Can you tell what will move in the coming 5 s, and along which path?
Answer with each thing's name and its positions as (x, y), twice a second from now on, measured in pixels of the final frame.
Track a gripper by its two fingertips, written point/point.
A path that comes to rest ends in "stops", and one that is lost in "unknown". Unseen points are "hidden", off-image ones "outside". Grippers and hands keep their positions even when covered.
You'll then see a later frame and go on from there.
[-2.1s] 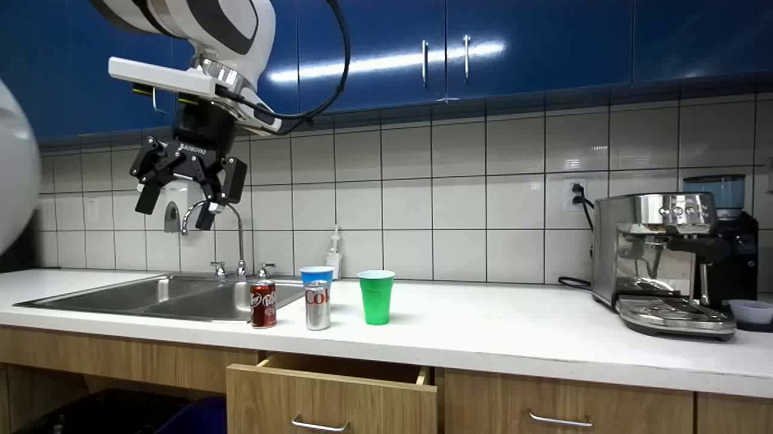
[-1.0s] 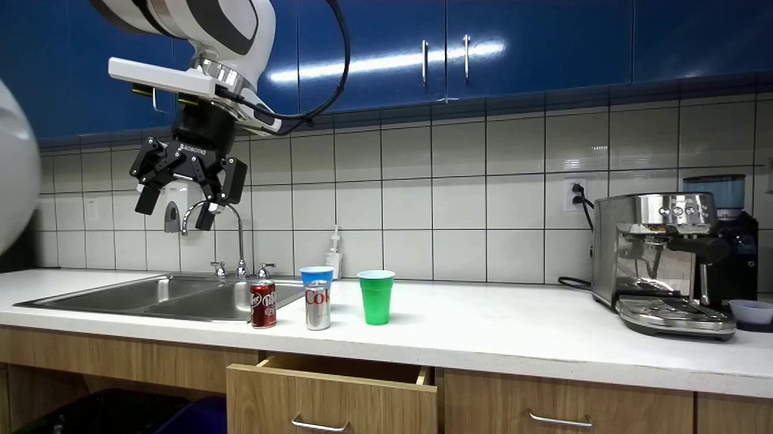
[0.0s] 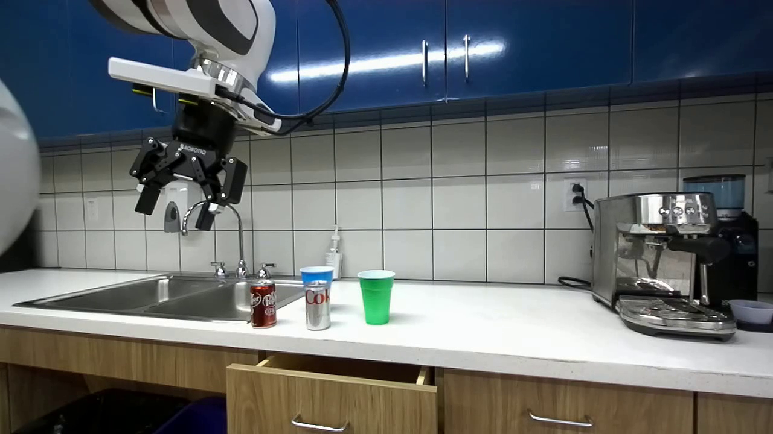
gripper: (204, 230)/(147, 215) (231, 236)/(178, 223) (273, 260)/(223, 250) (292, 285)/(245, 276) (294, 285)/(247, 277) (299, 303)/(252, 295) (308, 331)/(264, 325) (314, 343)/(270, 339) (324, 352)/(282, 349) (333, 360)/(292, 360) (337, 367)/(297, 366)

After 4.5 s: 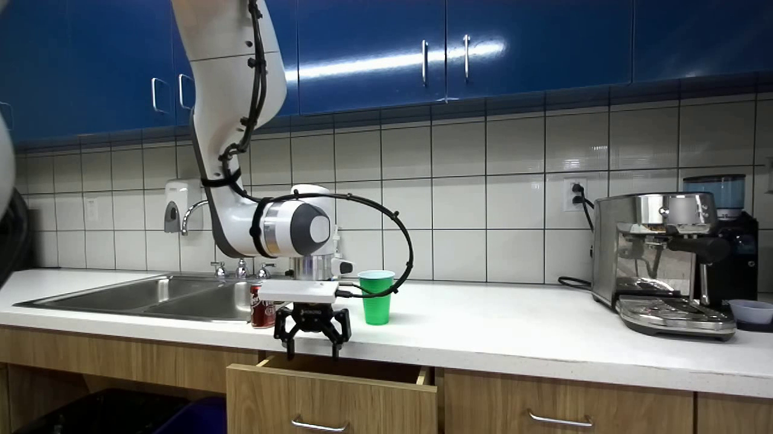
wooden drawer: (332, 397) (332, 397) (332, 397) (332, 397) (332, 397) (331, 397) (325, 399) (317, 402) (310, 405) stops
gripper: (334, 361)/(292, 360) (337, 368)/(297, 366) (339, 376)/(299, 374) (337, 377)/(297, 374) (334, 378)/(295, 375) (331, 381)/(292, 377) (324, 391)/(283, 384) (311, 405)/(269, 395) (302, 414)/(259, 403) (299, 388)/(256, 378) (306, 349)/(265, 340)

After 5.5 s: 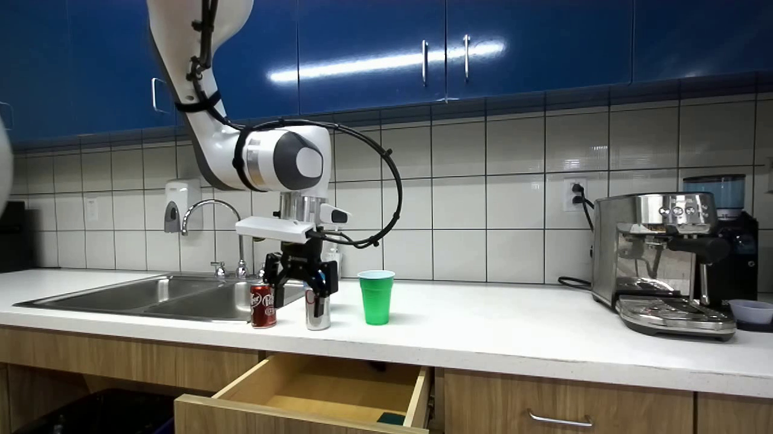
gripper: (318, 315)/(279, 308) (328, 292)/(289, 287) (331, 284)/(293, 280) (331, 284)/(293, 279) (331, 284)/(293, 279) (331, 283)/(293, 278) (327, 286)/(290, 282) (331, 288)/(295, 285) (332, 290)/(297, 288) (335, 294)/(301, 292) (333, 295)/(306, 294)

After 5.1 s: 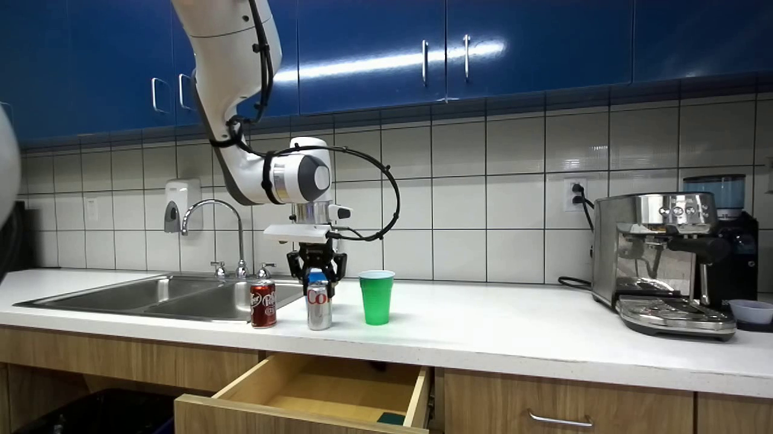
silver Diet Coke can: (319, 306) (319, 298) (320, 290) (319, 300) (318, 311) (321, 332) (326, 356) (331, 370) (334, 374) (333, 383) (330, 393)
gripper: (331, 296)/(308, 295) (329, 295)/(307, 293) (332, 280)/(309, 279) (335, 283)/(310, 281) (332, 298)/(306, 296) (335, 319)/(308, 317) (341, 344)/(314, 341) (344, 362)/(318, 358) (347, 365)/(322, 361) (346, 372)/(321, 368) (344, 383)/(318, 379)

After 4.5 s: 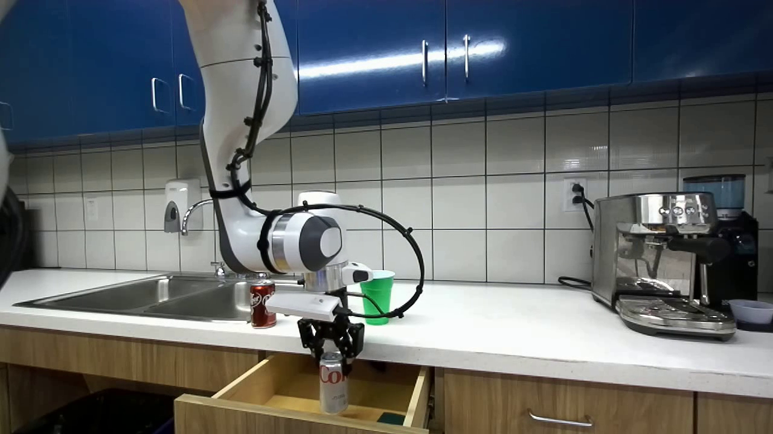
silver Diet Coke can: (333, 383) (330, 393) (331, 400) (333, 402) stops
gripper: (346, 373)/(321, 368) (343, 384)/(318, 380) (343, 395)/(316, 390) (347, 397)/(321, 391) (348, 397)/(313, 391) (345, 376)/(306, 369) (338, 337)/(299, 332) (327, 300)/(290, 296) (317, 280)/(281, 277) (302, 271)/(267, 269) (289, 275)/(254, 273)

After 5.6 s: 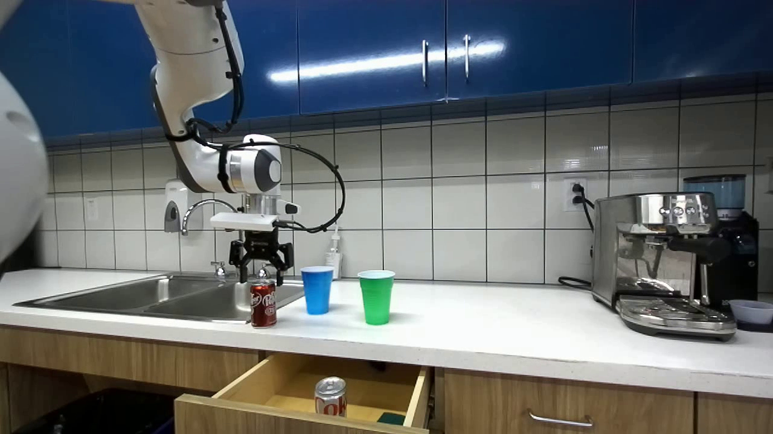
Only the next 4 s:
red Dr Pepper can: (263, 304) (263, 304) (263, 304) (263, 304) (264, 302) (274, 287) (283, 280) (282, 295) (275, 307)
gripper: (279, 285)/(245, 283) (279, 294)/(245, 293) (279, 300)/(245, 299) (275, 304)/(251, 303) (276, 303)/(252, 303) (284, 284)/(260, 284) (295, 280)/(272, 279) (296, 297)/(271, 296) (288, 307)/(262, 305)

